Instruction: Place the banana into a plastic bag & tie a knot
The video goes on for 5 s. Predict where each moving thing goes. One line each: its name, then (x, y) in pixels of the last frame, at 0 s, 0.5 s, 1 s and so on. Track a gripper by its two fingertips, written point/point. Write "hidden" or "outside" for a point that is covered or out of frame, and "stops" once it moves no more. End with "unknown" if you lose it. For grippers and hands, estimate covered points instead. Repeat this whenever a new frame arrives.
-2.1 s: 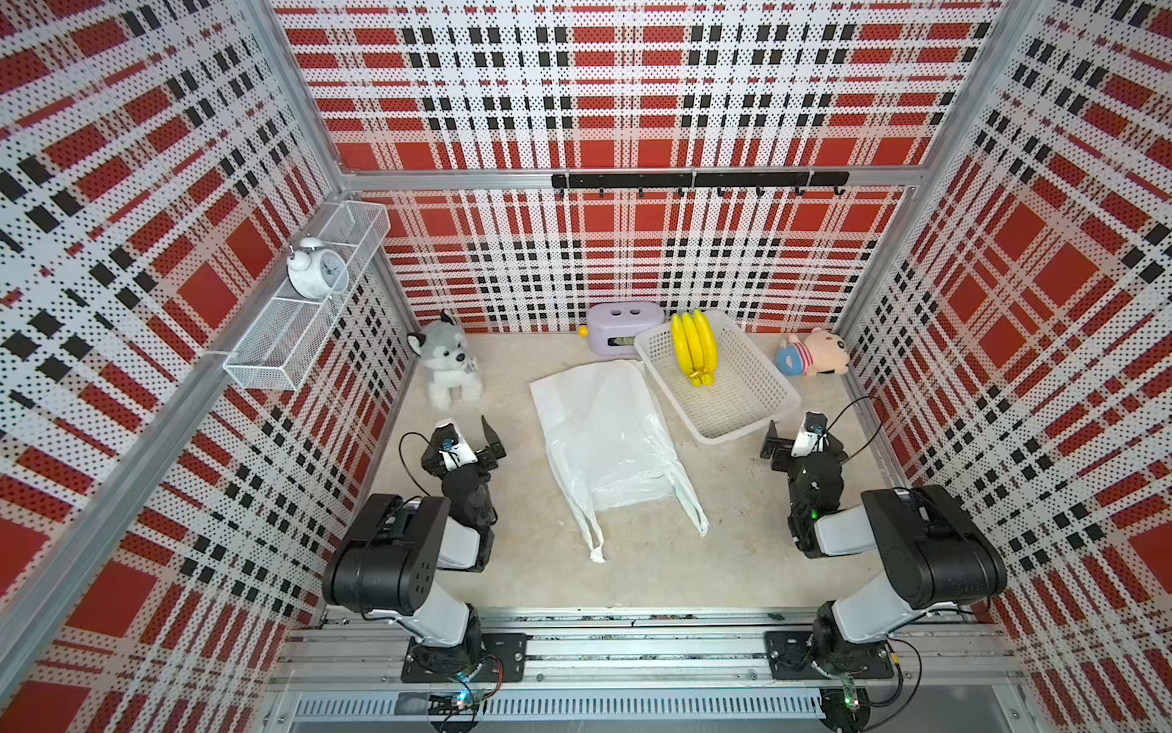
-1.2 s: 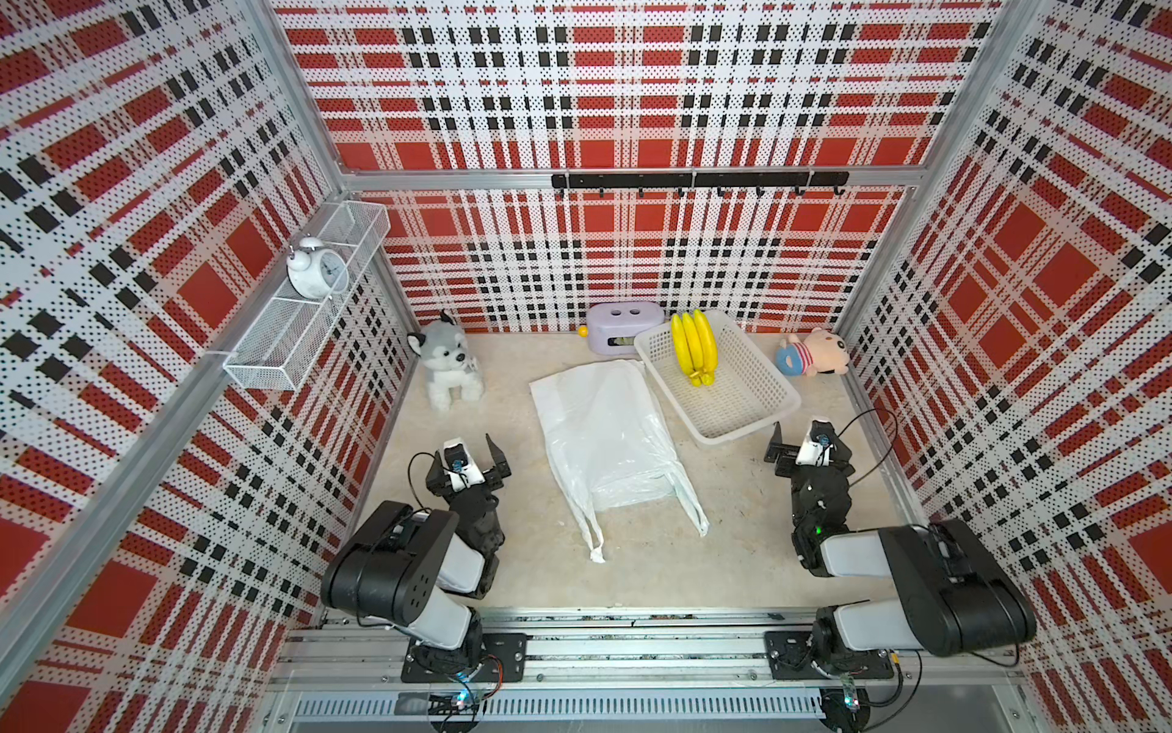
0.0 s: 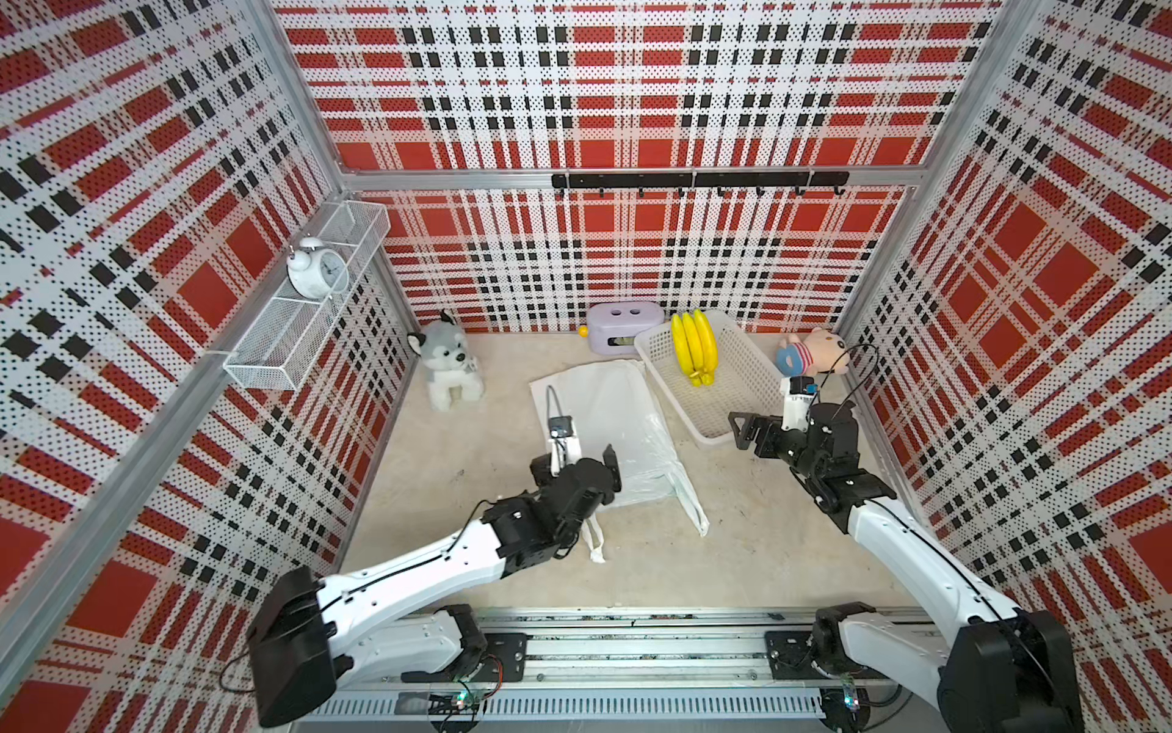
white lemon-print plastic bag: (608, 440) (608, 440) (608, 440) (610, 423) (611, 403) stops
robot's left gripper: (559, 453)/(609, 449) (566, 524)/(614, 526) (580, 535)/(609, 536) (610, 480)/(612, 479) (597, 418)/(599, 418) (591, 418)/(593, 418) (547, 406)/(599, 406) (518, 406)/(573, 413) (524, 392)/(581, 395) (527, 389)/(581, 393) (521, 400)/(576, 403)
robot's right gripper: (731, 415)/(769, 420) (718, 421)/(756, 424) (710, 429)/(751, 431) (685, 440)/(725, 435) (636, 447)/(665, 417) (599, 445)/(628, 402) (599, 405)/(601, 404) (586, 401)/(587, 400) stops

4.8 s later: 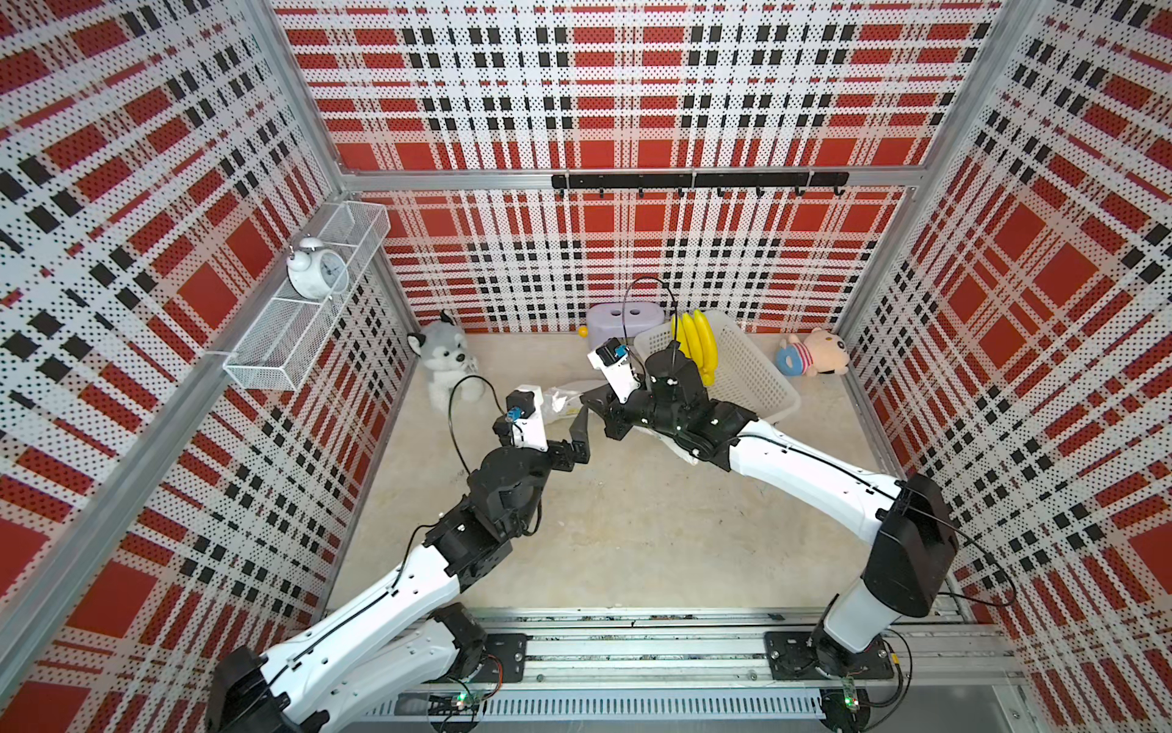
yellow banana bunch: (694, 346) (694, 346) (694, 346) (694, 346) (694, 346) (692, 347) (688, 361) (682, 337) (695, 361) (656, 359) (642, 357)
white lemon-print plastic bag: (610, 405) (610, 409) (611, 404) (618, 395) (602, 416) (617, 414) (589, 409) (576, 389) (614, 394) (626, 398) (618, 421)
robot's left gripper: (531, 402)/(584, 407) (543, 388)/(558, 388) (563, 357)/(565, 358) (568, 360)/(570, 360) (571, 415)/(573, 416) (579, 381)/(581, 381) (556, 330)/(558, 331) (549, 298)/(550, 299) (607, 337)/(609, 337) (599, 356)/(601, 357) (598, 361)/(600, 361)
robot's right gripper: (581, 399)/(582, 398) (581, 406)/(582, 404) (621, 405)/(655, 386) (689, 365)/(727, 380) (688, 363)/(721, 383) (693, 368)/(711, 379) (716, 379)/(719, 380) (716, 357)/(720, 357) (732, 379)/(736, 378) (695, 366)/(699, 364) (680, 365)/(683, 363)

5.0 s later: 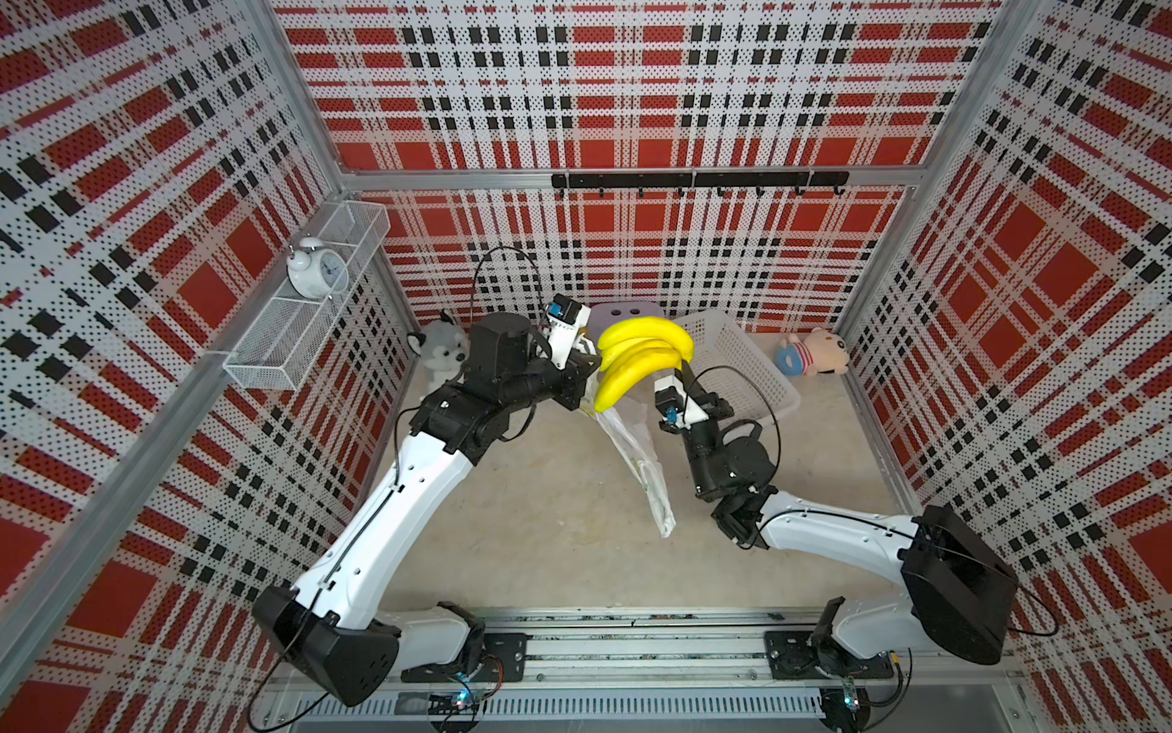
yellow banana bunch: (641, 357) (654, 352) (668, 346) (622, 374) (600, 383) (601, 381) (599, 388) (601, 389) (611, 381) (610, 364) (613, 351)
white lemon-print plastic bag: (619, 421) (602, 421) (586, 421) (584, 424) (584, 422) (586, 423) (584, 423) (587, 412) (594, 403) (593, 385) (584, 371)
robot's left gripper: (598, 361)/(600, 361) (585, 352)/(586, 353) (558, 323)/(559, 324) (563, 328)/(563, 329) (561, 328)/(562, 328) (561, 328)/(562, 328) (560, 328)/(561, 329) (559, 329)/(560, 330) (558, 332)/(559, 332) (561, 335)/(562, 336) (573, 331)/(574, 332)
robot's right gripper: (679, 364)/(683, 363) (685, 375)/(689, 374) (712, 345)/(717, 343) (658, 363)/(661, 360) (638, 366)/(642, 363) (644, 362)/(648, 360) (640, 369)/(644, 366) (642, 372)/(645, 370) (652, 367)/(655, 365) (656, 349)/(659, 347) (640, 353)/(642, 352)

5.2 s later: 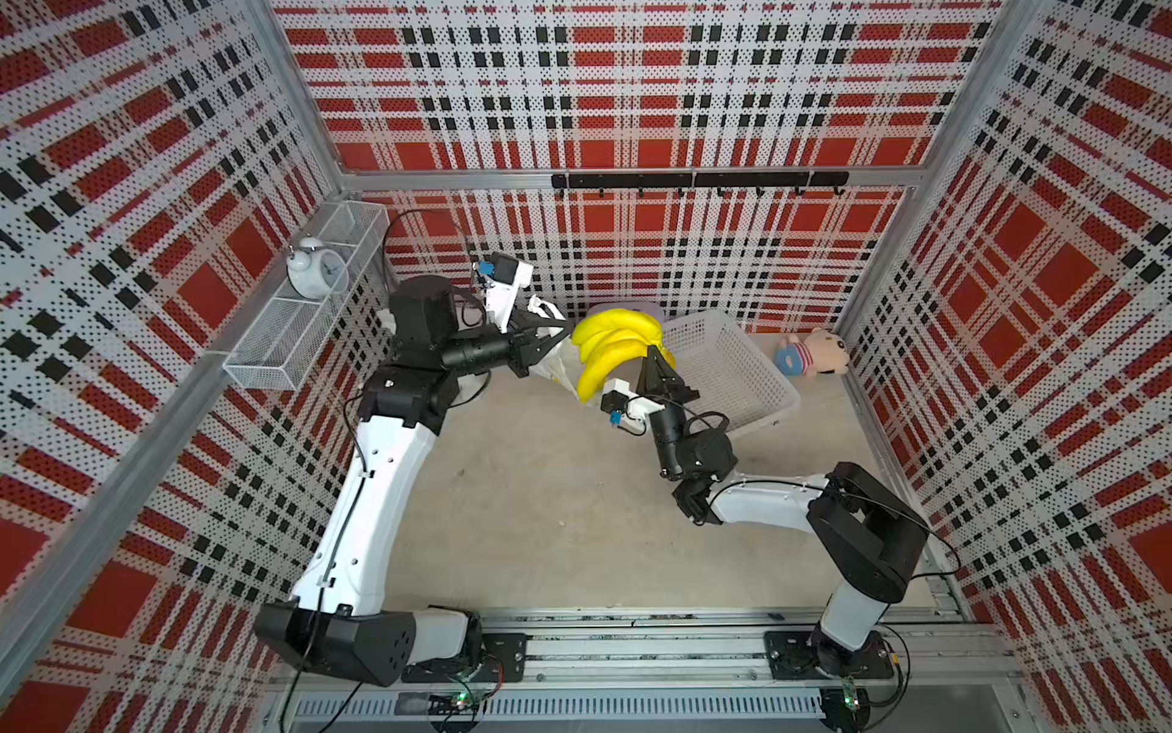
yellow banana bunch: (617, 348) (640, 371) (664, 387) (671, 408) (674, 451) (684, 457) (694, 453) (691, 461) (673, 480) (673, 475) (658, 475)
white lemon-print plastic bag: (580, 368) (588, 425) (592, 435) (581, 433) (559, 438) (559, 445) (559, 445) (563, 446) (585, 449) (596, 455) (607, 457)
robot's left gripper: (572, 327)/(573, 328) (594, 356)/(595, 356) (605, 395)/(608, 396) (613, 430)/(618, 431) (596, 482)/(625, 489) (583, 465)/(630, 472) (577, 466)/(614, 475) (600, 470)/(602, 470) (630, 446)/(631, 446) (644, 458)/(645, 459) (649, 458)/(650, 458)
robot's right gripper: (647, 350)/(650, 349) (662, 380)/(666, 379) (718, 405)/(722, 404) (708, 433)/(711, 434) (719, 479)/(722, 479) (729, 485)/(733, 485) (741, 486)/(745, 487) (742, 494)/(746, 495) (716, 503)/(719, 502) (709, 490)/(713, 490) (668, 486)/(671, 484)

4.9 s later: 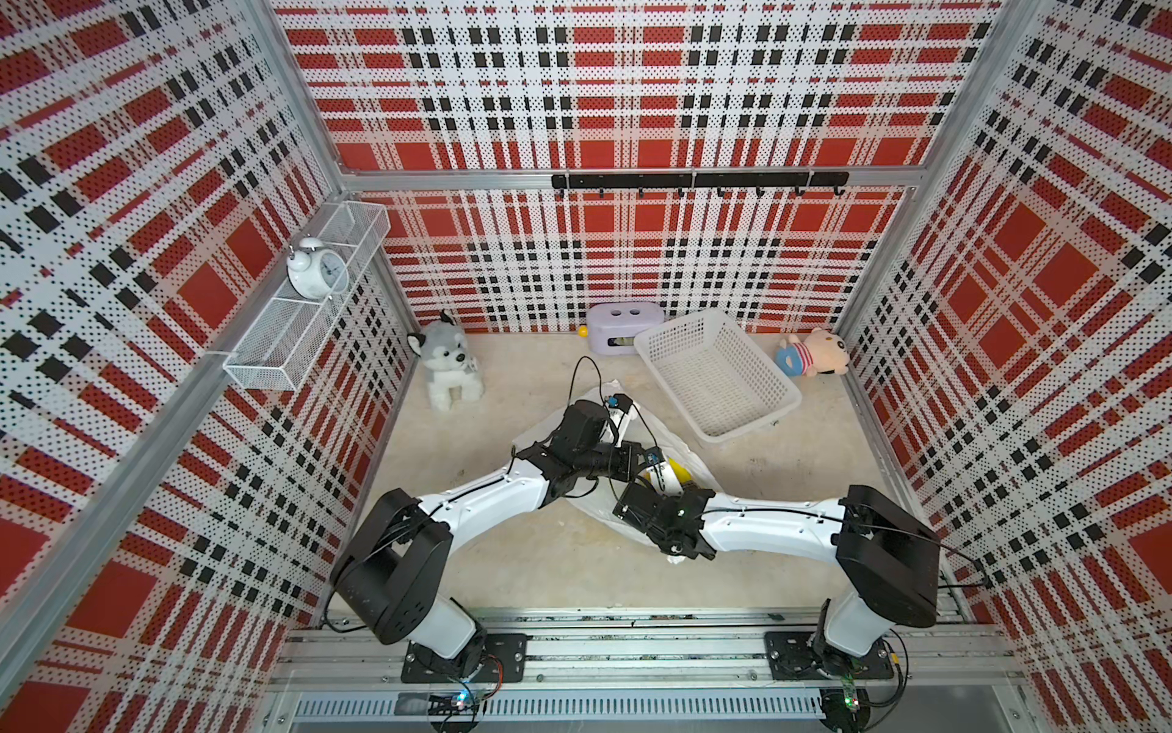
yellow banana bunch: (661, 476) (646, 471) (639, 468) (635, 467) (635, 467) (635, 467) (635, 467) (635, 467) hidden hidden hidden
white lemon-print plastic bag: (608, 458) (603, 454) (601, 453) (600, 453) (599, 454) (599, 454) (599, 454) (602, 446) (609, 423) (616, 401) (622, 414)
robot's left gripper: (653, 460)/(654, 460) (638, 462)/(639, 462) (636, 458)/(637, 458) (639, 461)/(663, 468) (648, 488)/(690, 511) (645, 531)/(692, 559) (642, 557)/(692, 578) (636, 559)/(678, 569) (644, 522)/(646, 522) (555, 361)/(557, 361) (559, 346)/(560, 346)
robot's right gripper: (675, 490)/(678, 489) (643, 486)/(680, 469) (652, 487)/(699, 472) (715, 489)/(756, 493) (720, 502)/(749, 510) (718, 504)/(737, 510) (723, 497)/(724, 497) (721, 491)/(722, 492) (717, 476)/(718, 477) (726, 391)/(727, 391) (729, 371)/(730, 371)

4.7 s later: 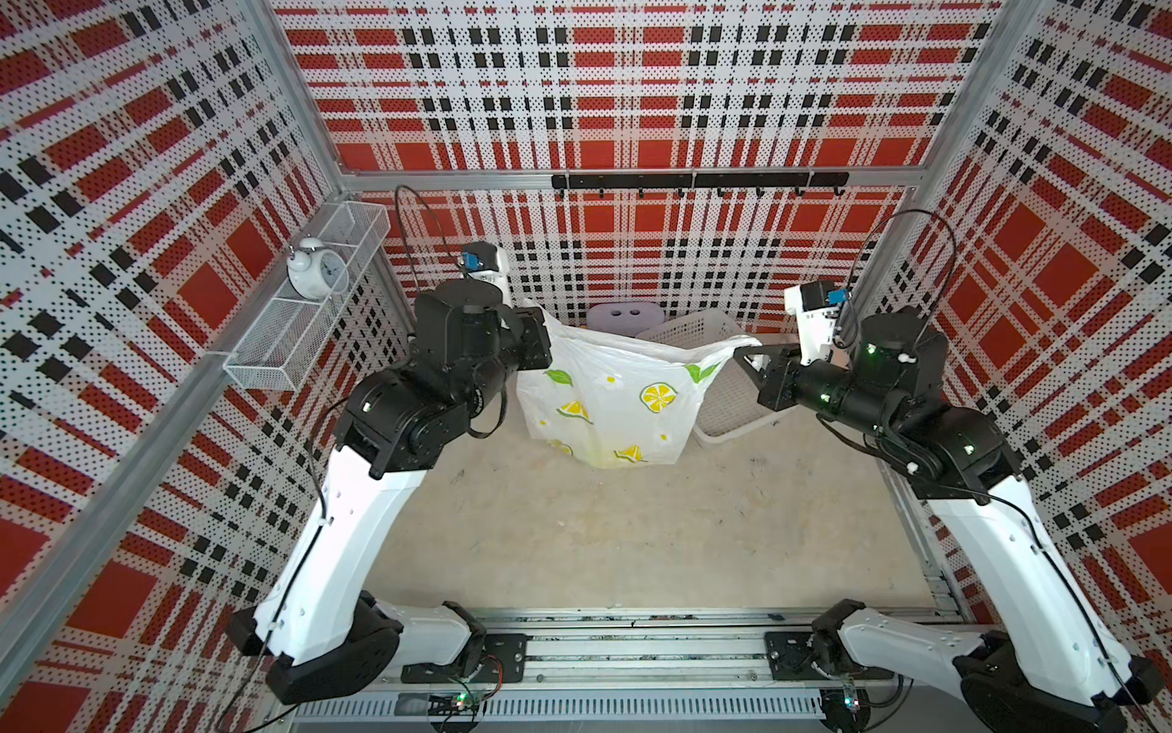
white lemon-print plastic bag: (619, 392) (624, 429) (628, 458) (628, 458) (629, 457) (632, 453) (634, 450) stops
robot's left gripper: (533, 314)/(535, 314) (573, 388)/(575, 388) (562, 376)/(564, 376) (561, 376)/(562, 376) (560, 376)/(561, 376) (556, 368)/(567, 368) (490, 384)/(538, 382) (489, 387)/(523, 394) (535, 363)/(552, 390) (549, 339)/(582, 365) (572, 343)/(607, 371)
robot's right gripper: (737, 352)/(738, 352) (710, 407)/(714, 406) (710, 394)/(749, 373) (701, 416)/(732, 374) (688, 409)/(700, 378) (695, 394)/(696, 392) stops

